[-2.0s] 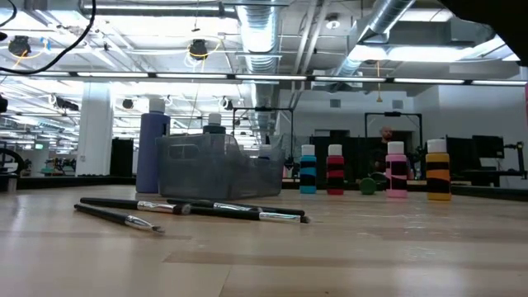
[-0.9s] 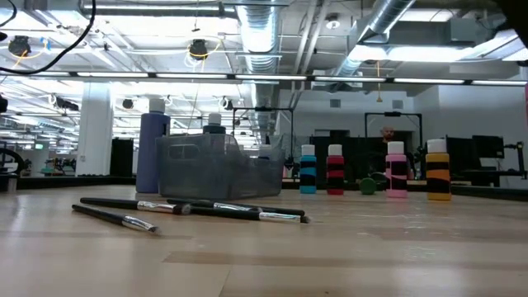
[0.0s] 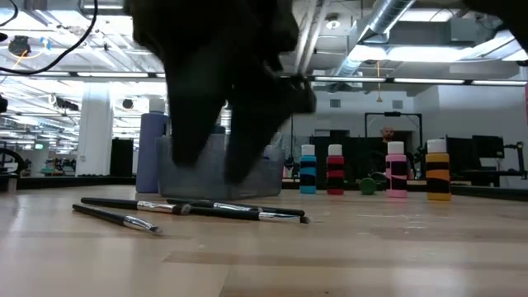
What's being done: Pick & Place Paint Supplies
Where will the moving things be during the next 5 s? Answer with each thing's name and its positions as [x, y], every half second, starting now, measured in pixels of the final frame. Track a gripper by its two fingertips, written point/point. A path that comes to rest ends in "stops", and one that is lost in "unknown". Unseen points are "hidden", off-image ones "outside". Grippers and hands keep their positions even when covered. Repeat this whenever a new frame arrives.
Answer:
robot's right gripper: [192, 166]/[234, 182] [159, 188]/[204, 197] [120, 202]/[167, 212] outside [182, 57]/[212, 89] [193, 156]/[229, 164] [147, 178]/[196, 186] [135, 231]/[190, 228] [165, 236]/[206, 229] [185, 235]/[206, 232] [198, 225]/[198, 225]

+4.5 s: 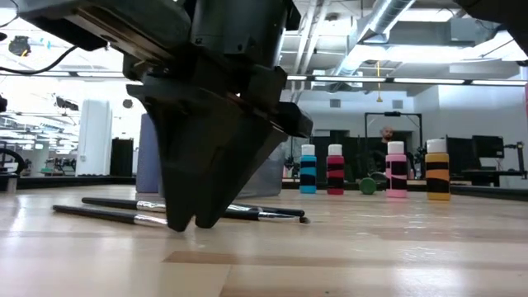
robot's right gripper: [185, 235]/[206, 232] [198, 225]/[198, 225] [176, 44]/[176, 44] outside outside outside outside outside [229, 69]/[240, 83] [271, 167]/[284, 168] [294, 205]/[299, 196]

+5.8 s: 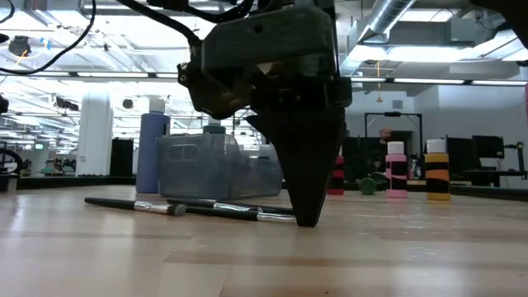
black brush with tapered bristles: [218, 206] [214, 207] [214, 207] [214, 207] [214, 207] [214, 207] [214, 207] [214, 207] [214, 207] [203, 208] [191, 209]
robot's right gripper: [314, 239]/[314, 239] [316, 134]/[316, 134] outside outside outside outside outside outside [200, 74]/[220, 98] [185, 111]/[212, 124] [178, 191]/[211, 191]

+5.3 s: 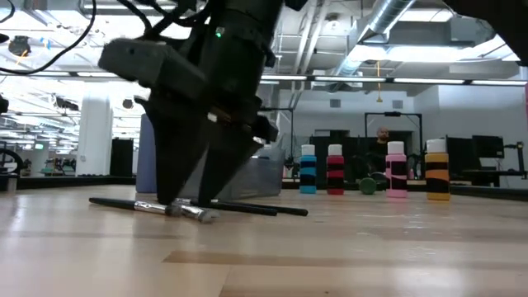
black brush with wide bristles: [134, 205] [135, 206] [136, 206] [136, 206] [134, 206] [100, 210] [92, 210] [97, 210] stops
black brush with tapered bristles: [184, 210] [194, 210] [203, 210] [205, 210] [207, 210] [229, 210] hidden hidden hidden hidden hidden
thin black brush: [227, 207] [240, 205] [254, 203] stops
robot's right gripper: [167, 200]/[203, 199] [233, 220]/[260, 212] [255, 175]/[272, 175] [234, 186]/[250, 183] [263, 246]/[268, 239] [282, 214]/[283, 214] outside outside outside outside outside

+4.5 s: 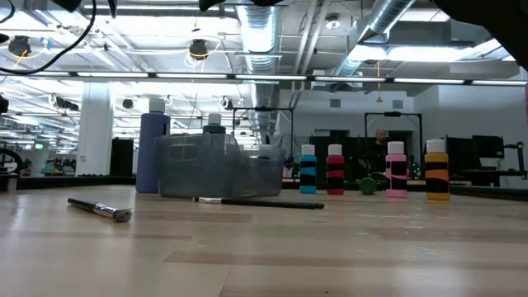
black brush with wide bristles: [100, 210] [100, 210] [100, 210] [100, 210] [100, 210] [100, 209] [101, 207] [114, 199] [111, 194] hidden hidden
robot's right gripper: outside outside outside [178, 64]/[208, 93] [122, 180]/[176, 199] [106, 174]/[157, 183] [108, 227]/[161, 223] [170, 241]/[172, 241] [136, 38]/[136, 39] outside outside

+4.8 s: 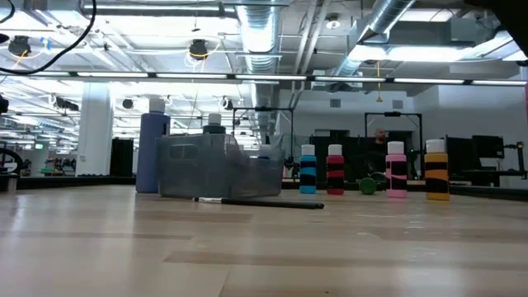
thin black brush: [260, 203] [260, 203] [260, 203] [260, 203] [260, 203] [260, 203] [260, 203] [236, 209] [171, 215] [97, 221] [32, 216]
thin black brush: [257, 203] [257, 203] [257, 203] [257, 203] [257, 203] [257, 203] [257, 203] [206, 210] [104, 212] [26, 209] hidden
robot's right gripper: outside outside outside outside outside/[224, 8] [276, 121]/[283, 121] [273, 204]/[277, 193] [267, 209]/[272, 200] [218, 137]/[233, 144] [89, 117]/[121, 133] [22, 192]/[66, 198]

